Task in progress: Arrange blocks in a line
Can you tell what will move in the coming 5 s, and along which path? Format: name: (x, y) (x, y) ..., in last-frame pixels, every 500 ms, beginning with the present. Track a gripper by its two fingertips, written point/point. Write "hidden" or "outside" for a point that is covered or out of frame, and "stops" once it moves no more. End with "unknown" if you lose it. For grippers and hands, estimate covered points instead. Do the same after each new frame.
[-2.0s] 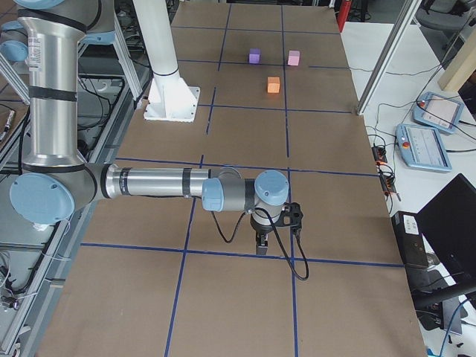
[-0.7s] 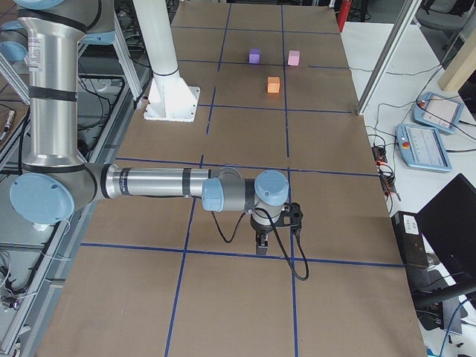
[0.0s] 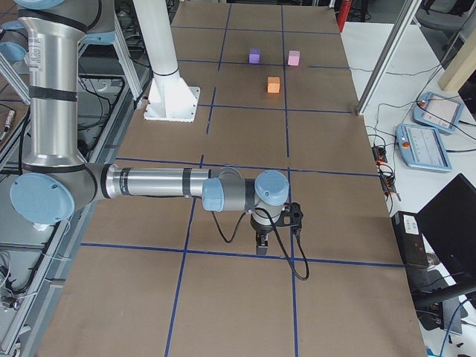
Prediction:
orange block: (274, 85) (274, 85) (274, 85) (274, 85) (274, 85) (274, 85) (274, 85) (274, 85) (272, 78) (271, 71) (275, 62)
robot's left gripper: outside (281, 10)/(280, 17) (272, 37)/(271, 46) (270, 53)/(269, 62) (268, 68)/(269, 78) (269, 75)/(270, 85) (267, 80)/(268, 89) (268, 81)/(269, 91) (270, 83)/(270, 89) (268, 72)/(268, 77) (270, 55)/(269, 60)

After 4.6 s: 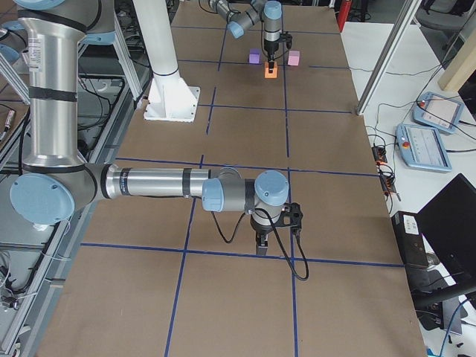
orange block: (271, 70) (275, 60) (280, 51) (278, 53) (277, 53) (275, 53) (274, 53) (273, 54) stops
robot's left gripper: (267, 68)/(267, 73) (271, 53)/(271, 58) (275, 51)/(275, 56) (273, 53)/(273, 58) (273, 52)/(273, 57) (271, 52)/(271, 57) (270, 52)/(270, 57) (268, 53)/(268, 58) (269, 51)/(268, 58) (270, 49)/(270, 57) (281, 31)/(279, 38)

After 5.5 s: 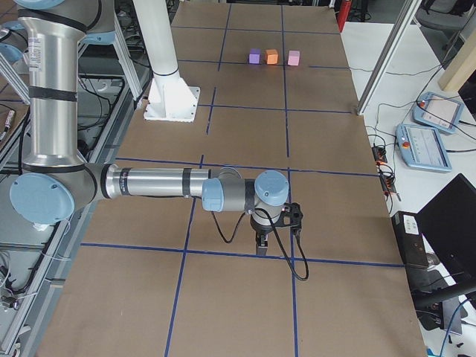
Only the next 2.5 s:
robot's left gripper: (290, 0)/(286, 8) outside outside stops

